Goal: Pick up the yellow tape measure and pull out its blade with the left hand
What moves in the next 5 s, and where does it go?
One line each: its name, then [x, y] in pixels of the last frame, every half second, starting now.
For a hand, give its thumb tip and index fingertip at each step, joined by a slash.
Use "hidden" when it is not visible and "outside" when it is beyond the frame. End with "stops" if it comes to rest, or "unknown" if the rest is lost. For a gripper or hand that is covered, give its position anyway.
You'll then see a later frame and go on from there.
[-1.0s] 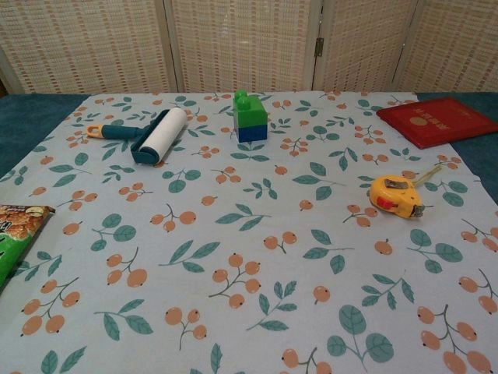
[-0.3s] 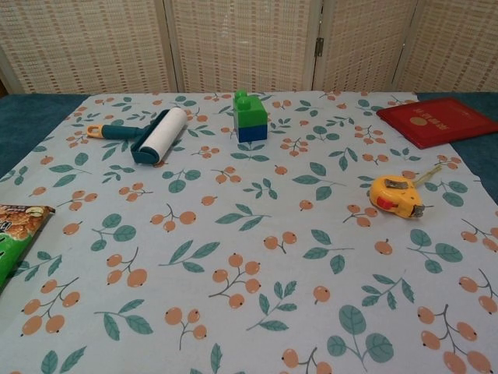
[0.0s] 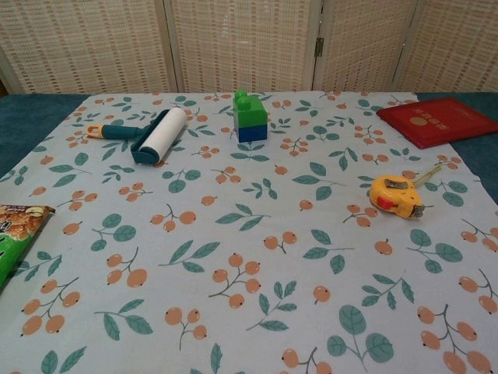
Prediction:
yellow tape measure: [395, 196] [395, 196] [395, 196] [383, 193] [360, 188] [360, 188] [360, 187] [354, 176] [324, 148] [259, 122] [222, 116]
left robot hand: outside outside outside outside outside outside outside outside outside [141, 108]/[156, 5] [189, 112]/[204, 14]
right robot hand: outside outside [454, 196]/[421, 131] [396, 200]/[363, 138] [357, 202]/[323, 141] [374, 204]/[337, 150] [369, 203]/[342, 167] [360, 192]/[338, 160] [327, 165]/[311, 131] [259, 141]/[252, 100] [220, 137]/[216, 94]

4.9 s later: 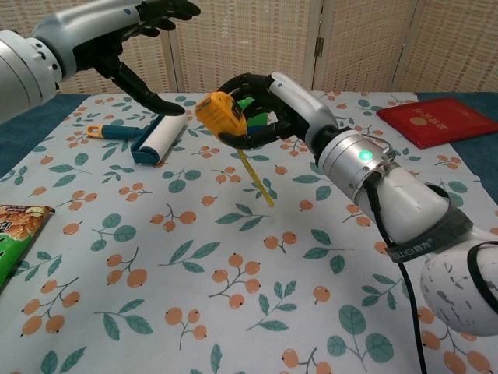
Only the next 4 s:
yellow tape measure: [222, 116] [221, 118] [227, 121] [233, 120] [234, 122] [235, 123] [237, 122] [238, 118] [252, 119]
left robot hand: [183, 111]/[198, 12] [215, 119]/[229, 21] [224, 119]/[236, 22] [223, 116]/[233, 24] [216, 115]/[226, 25] [215, 110]/[225, 46] [214, 108]/[216, 77] [212, 102]/[210, 92] [197, 88]/[195, 83]
right robot hand: [220, 136]/[216, 93] [219, 139]/[214, 95] [227, 142]/[220, 98] [232, 140]/[225, 97] [235, 141]/[228, 100] [236, 142]/[229, 101] [238, 141]/[231, 100] [238, 136]/[233, 96] [254, 137]/[247, 97]

